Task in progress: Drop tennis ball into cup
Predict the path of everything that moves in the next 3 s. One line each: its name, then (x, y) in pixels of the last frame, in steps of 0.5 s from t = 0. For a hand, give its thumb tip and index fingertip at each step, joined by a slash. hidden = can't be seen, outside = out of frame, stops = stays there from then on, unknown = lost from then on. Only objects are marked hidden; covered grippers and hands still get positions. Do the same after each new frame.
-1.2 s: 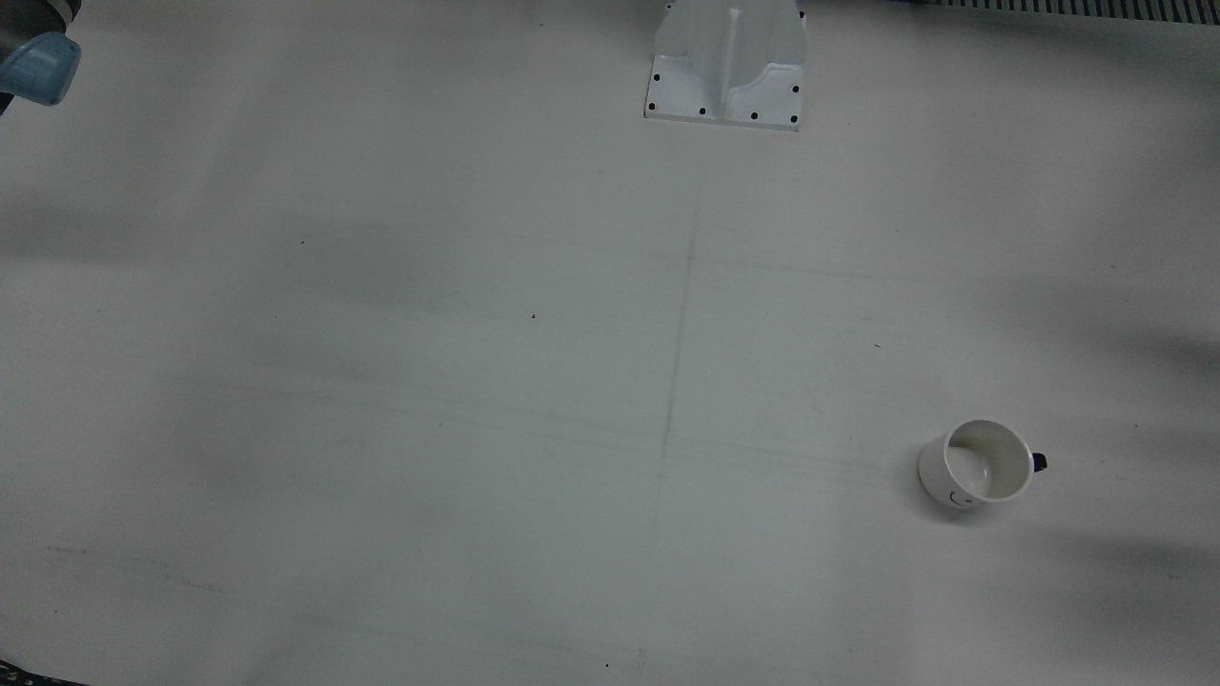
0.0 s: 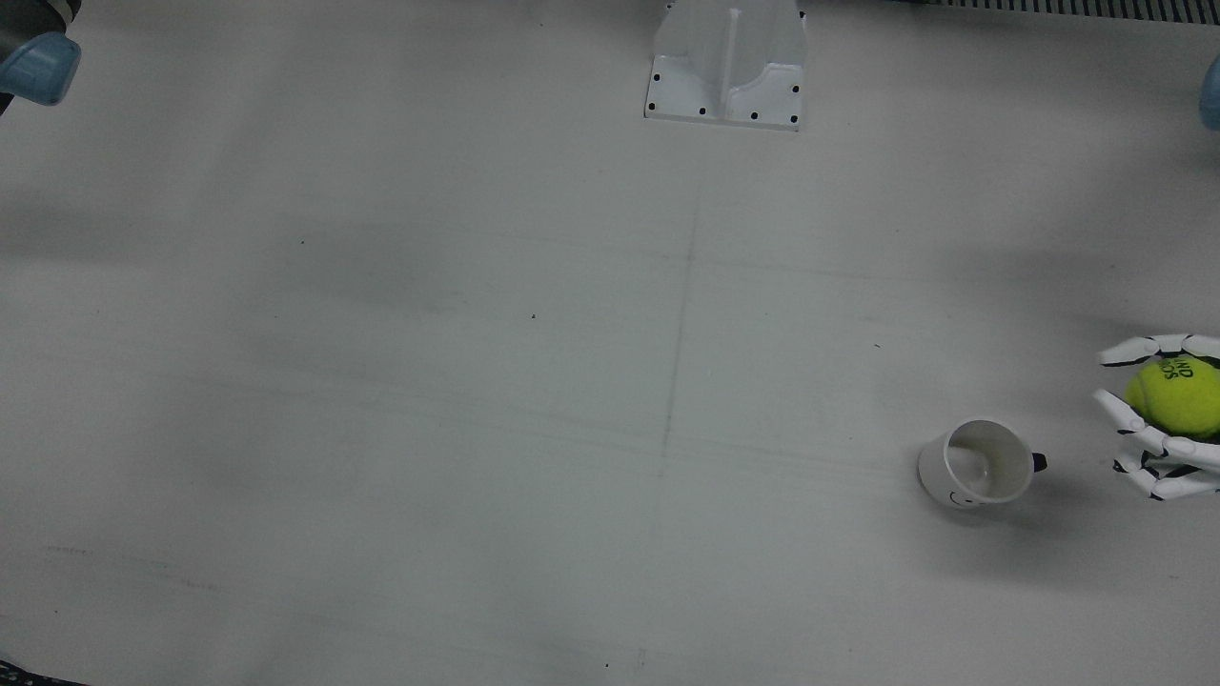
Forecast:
yellow tennis ball: (1178, 396) (1134, 395) (1090, 393) (1041, 418) (988, 455) (976, 465) (971, 470)
five-fingered robot hand: (1104, 358)/(1096, 394) (1064, 356)/(1056, 391) (1024, 353)/(1015, 388) (1014, 358)/(998, 424) (1017, 366)/(990, 478) outside outside

